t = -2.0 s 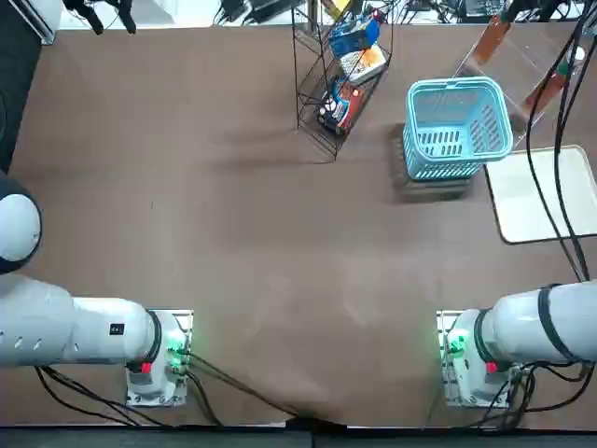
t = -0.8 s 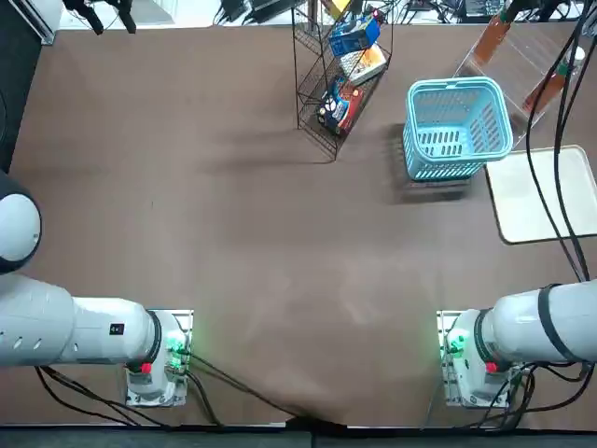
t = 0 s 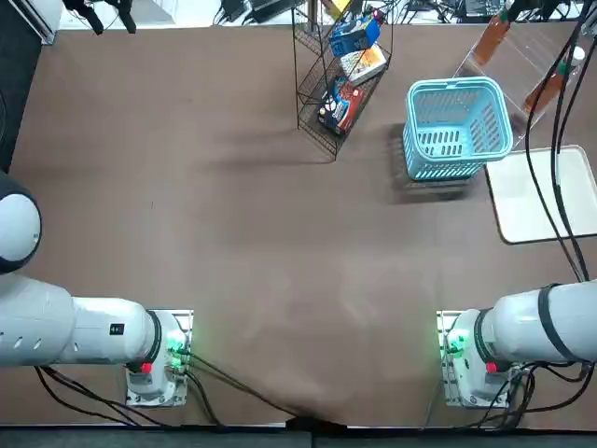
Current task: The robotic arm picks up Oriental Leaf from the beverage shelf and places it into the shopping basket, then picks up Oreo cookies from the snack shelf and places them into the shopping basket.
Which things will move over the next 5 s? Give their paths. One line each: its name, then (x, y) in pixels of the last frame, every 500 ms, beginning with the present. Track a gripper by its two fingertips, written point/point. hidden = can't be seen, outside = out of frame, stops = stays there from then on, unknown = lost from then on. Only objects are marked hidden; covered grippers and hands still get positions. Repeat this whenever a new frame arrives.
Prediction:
right gripper: (510, 21)/(545, 21) (532, 26)/(563, 17) outside outside (580, 40)/(595, 41) (568, 53)/(592, 54) (565, 61)/(587, 63) (561, 69)/(582, 71) (558, 74)/(578, 76) (557, 76)/(575, 77) (557, 77)/(573, 76)

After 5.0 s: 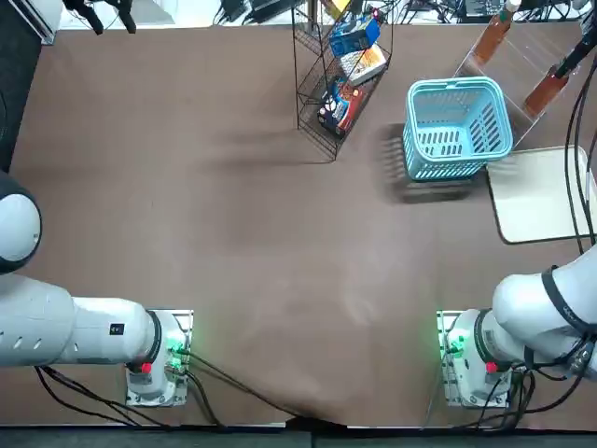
bottle of amber tea: (551, 84) (551, 84) (551, 84) (551, 84) (553, 82) (563, 67) (577, 54) (563, 54) (533, 58) (511, 72) (495, 90)
right gripper: (557, 77)/(573, 76) (557, 77)/(568, 72) (557, 77)/(568, 72) (557, 76)/(568, 71) (560, 73)/(570, 68) (573, 55)/(581, 53) (589, 37)/(595, 37) (574, 34)/(586, 35) (539, 37)/(553, 39) (516, 51)/(532, 53) (499, 72)/(514, 74)

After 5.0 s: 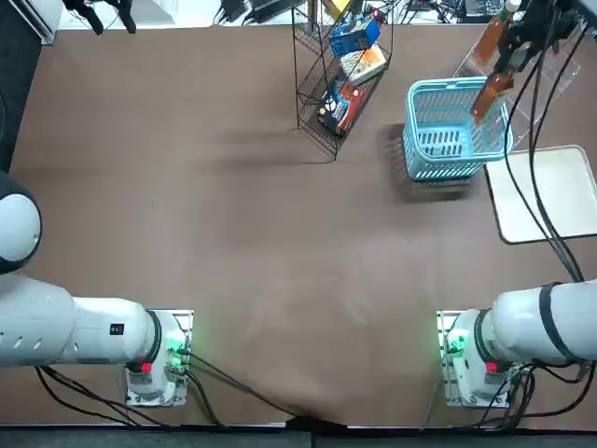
bottle of amber tea: (495, 90) (479, 113) (465, 125) (460, 130) stops
right gripper: (499, 72)/(514, 74) (482, 97)/(496, 99) (468, 111)/(482, 113) (461, 118)/(476, 119) (458, 113)/(481, 111) (474, 88)/(502, 85) (484, 73)/(515, 70) (471, 66)/(500, 58) (453, 61)/(480, 46) (437, 55)/(460, 33) (427, 49)/(445, 23)

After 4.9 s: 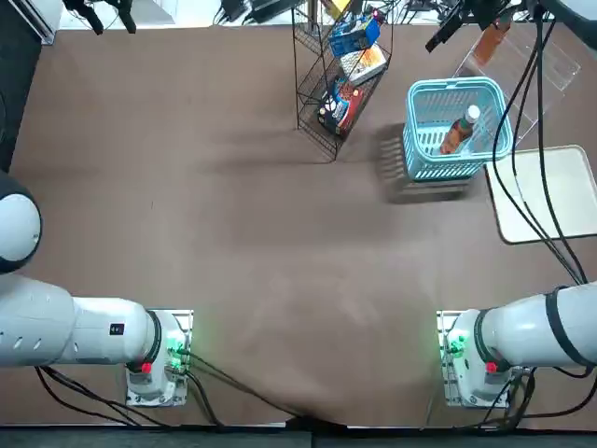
right gripper: (428, 49)/(447, 23) (419, 49)/(433, 24) (410, 49)/(420, 24) (396, 51)/(406, 28) (382, 57)/(394, 35) (376, 59)/(388, 39) (373, 52)/(385, 31) (369, 46)/(381, 25) (364, 44)/(378, 23) (361, 44)/(375, 21) (359, 45)/(373, 19)

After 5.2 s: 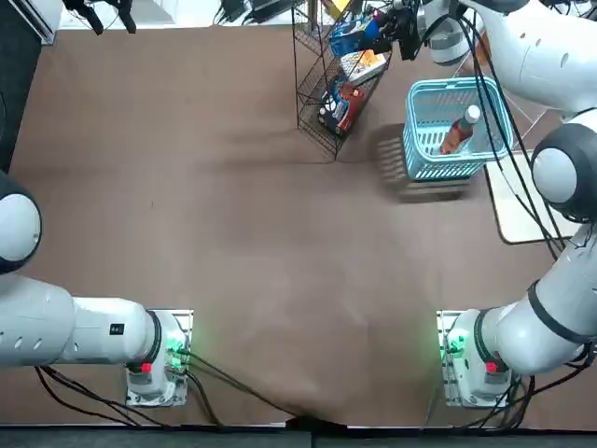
blue Oreo cookie box: (354, 36) (354, 36) (354, 36) (355, 34) (360, 24) (370, 20) (386, 24) (407, 29) (433, 40) (449, 51) (461, 61)
right gripper: (358, 45)/(372, 19) (359, 43)/(371, 21) (359, 42)/(371, 20) (360, 39)/(372, 17) (364, 30)/(376, 8) (377, 26)/(388, 5) (398, 29)/(407, 7) (423, 31)/(431, 10) (450, 36)/(456, 15) (463, 39)/(471, 24) (468, 40)/(482, 34)

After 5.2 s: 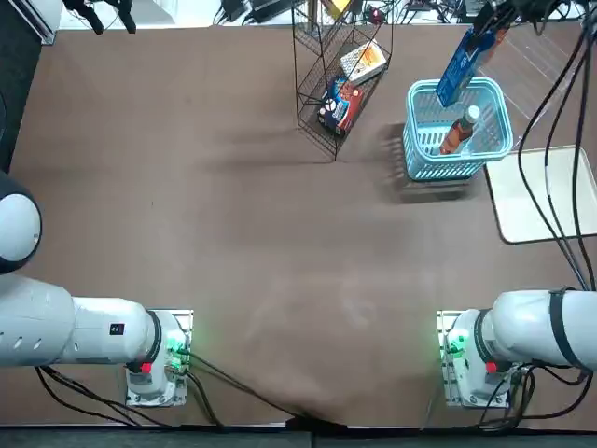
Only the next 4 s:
blue Oreo cookie box: (466, 66) (465, 84) (449, 100) (436, 116) (431, 123) stops
right gripper: (471, 41)/(487, 39) (462, 61)/(484, 57) (444, 80)/(465, 80) (429, 103)/(450, 103) (422, 110)/(446, 111) (425, 101)/(450, 100) (442, 72)/(470, 72) (474, 54)/(506, 55) (507, 35)/(543, 36)

